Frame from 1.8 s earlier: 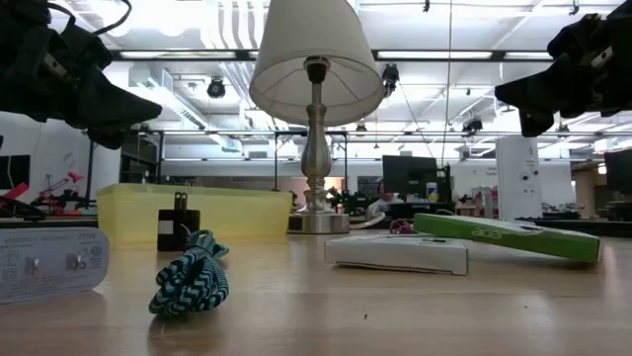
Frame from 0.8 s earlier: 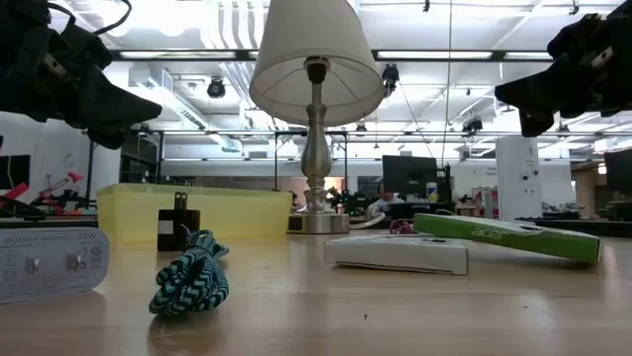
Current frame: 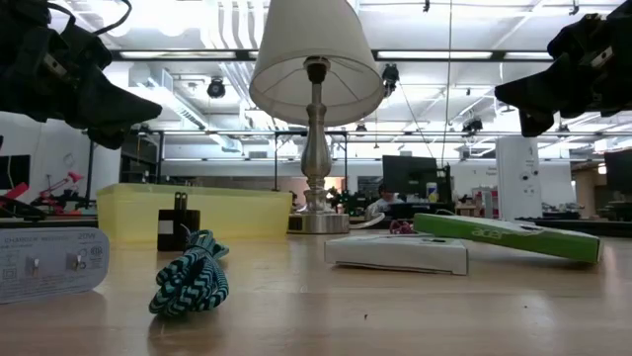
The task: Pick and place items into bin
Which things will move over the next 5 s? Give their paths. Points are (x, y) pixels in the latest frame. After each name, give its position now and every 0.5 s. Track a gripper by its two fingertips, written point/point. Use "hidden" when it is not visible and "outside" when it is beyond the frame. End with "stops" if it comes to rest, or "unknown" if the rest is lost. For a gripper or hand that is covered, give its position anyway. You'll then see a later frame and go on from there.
robot's left gripper: (156, 123)/(156, 123) (156, 123)/(156, 123) (156, 123)/(156, 123) (156, 123)/(156, 123) (157, 119)/(157, 119) (166, 40)/(166, 40) (164, 13)/outside (158, 2)/outside stops
robot's right gripper: (492, 94)/(492, 94) (492, 94)/(492, 94) (492, 94)/(492, 94) (491, 80)/(491, 80) (485, 82)/(485, 82) (495, 26)/(494, 30) (460, 28)/(461, 50) (450, 94)/(461, 107) (455, 169)/(473, 175) (467, 212)/(486, 214) (478, 236)/(496, 236)

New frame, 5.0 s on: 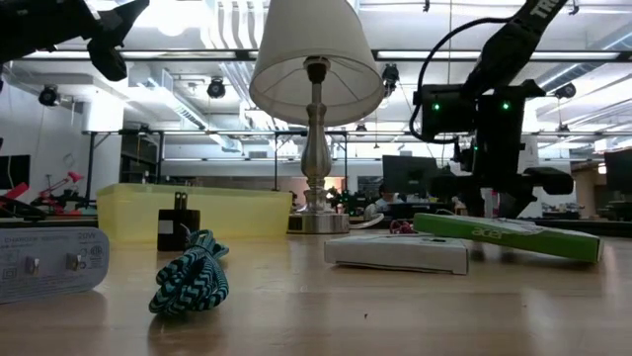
dark blue bundled cable: hidden hidden hidden (353, 29) (318, 34) (310, 30) (301, 27) (303, 25) (262, 75) (220, 126) (198, 151)
robot's left gripper: (158, 2)/outside (158, 3)/outside (163, 8)/outside (182, 31)/(176, 8) (232, 40)/(229, 9) (279, 23)/outside (286, 9)/outside outside (287, 20)/(287, 19) (241, 100)/(241, 100) (206, 126)/(207, 125)
robot's right gripper: (478, 236)/(496, 236) (486, 236)/(487, 236) (408, 160)/(408, 160) (345, 25)/(345, 26) (310, 28)/(310, 28) (285, 11)/(285, 12) (286, 16)/(286, 17) (286, 17)/(286, 18) (327, 88)/(329, 98) (347, 111)/(350, 120) (347, 112)/(349, 119)

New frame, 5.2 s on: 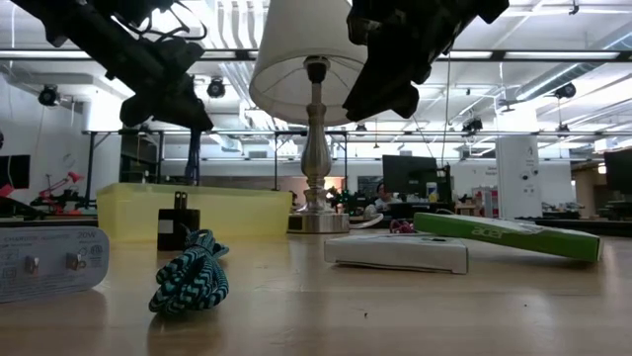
dark blue bundled cable: (195, 153) (191, 180) hidden hidden hidden hidden hidden hidden hidden hidden hidden
red bundled cable: (406, 228) (406, 228) (406, 228) (406, 228) (406, 228) (404, 227) (391, 205) (312, 29) (299, 1) stops
robot's left gripper: (206, 127)/(208, 125) (201, 129)/(215, 118) (198, 115)/(213, 101) (197, 109)/(212, 93) (197, 112)/(212, 97) (197, 113)/(212, 98) (200, 112)/(213, 94) (227, 78)/(232, 52) (271, 5)/outside outside outside
robot's right gripper: (347, 112)/(349, 119) (352, 127)/(357, 134) (404, 172)/(414, 174) (397, 204)/(422, 207) (393, 228)/(419, 229) (405, 232)/(409, 232) (395, 203)/(396, 203) (305, 22)/(305, 22) outside outside outside

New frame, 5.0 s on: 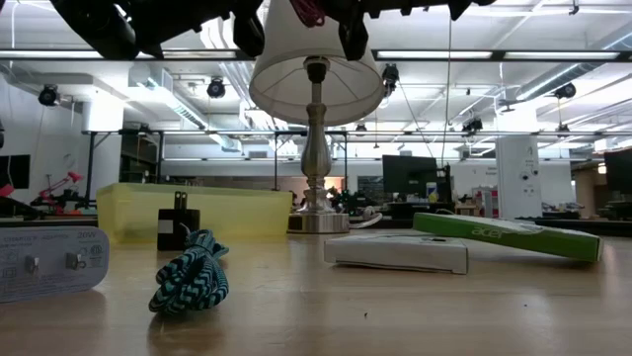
red bundled cable: (299, 2) (267, 59) (235, 116) (201, 123) (211, 175) hidden hidden hidden hidden hidden hidden
robot's left gripper: outside (288, 15)/(287, 13) (247, 97)/(248, 96) (212, 106)/(213, 105) (207, 109)/(218, 105) (226, 98)/(235, 82) (254, 58)/(246, 16) (225, 114)/(200, 85) (202, 197)/(176, 182) (195, 230)/(174, 220) (188, 222)/(177, 217)
robot's right gripper: outside (332, 32)/(330, 45) (347, 54)/(346, 65) (344, 60)/(343, 70) (342, 63)/(342, 74) stops

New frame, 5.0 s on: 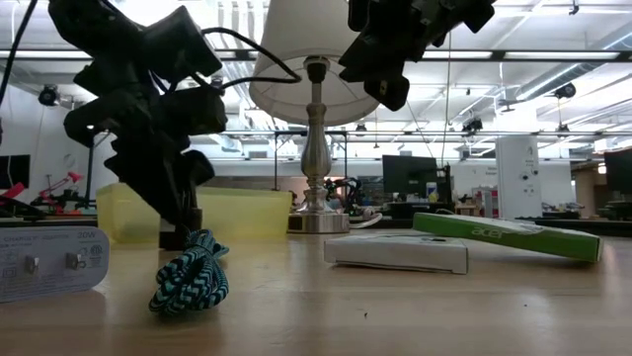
black wall charger: (181, 225) (233, 94) (268, 2) hidden hidden hidden hidden hidden hidden hidden hidden
robot's left gripper: (188, 222)/(177, 217) (237, 102)/(229, 84) (267, 2)/outside outside outside outside outside outside (299, 1)/outside (302, 14)/outside (302, 13)/outside
robot's right gripper: (342, 68)/(342, 77) (319, 29)/(319, 36) outside outside outside outside outside outside outside/(432, 12) outside outside

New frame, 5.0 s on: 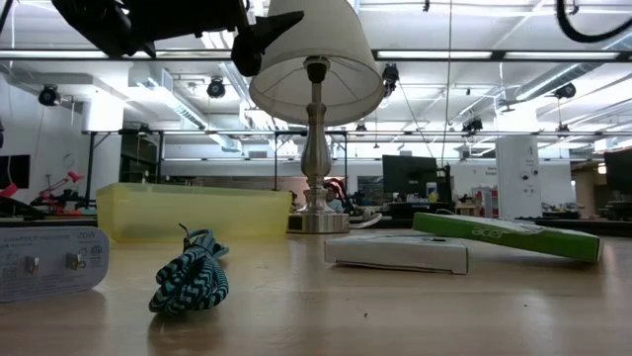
robot's left gripper: (302, 13)/outside (302, 13)/outside (303, 22)/outside (303, 28)/outside (301, 36)/outside (264, 24)/outside (241, 50)/outside (144, 150)/(40, 76) (110, 233)/outside (97, 267)/outside (71, 264)/outside
robot's right gripper: outside outside outside outside (396, 28)/(395, 45) (393, 30)/(393, 45) (394, 39)/(394, 51) (395, 43)/(395, 54) (396, 48)/(395, 58) (396, 53)/(396, 62) (396, 53)/(396, 61)

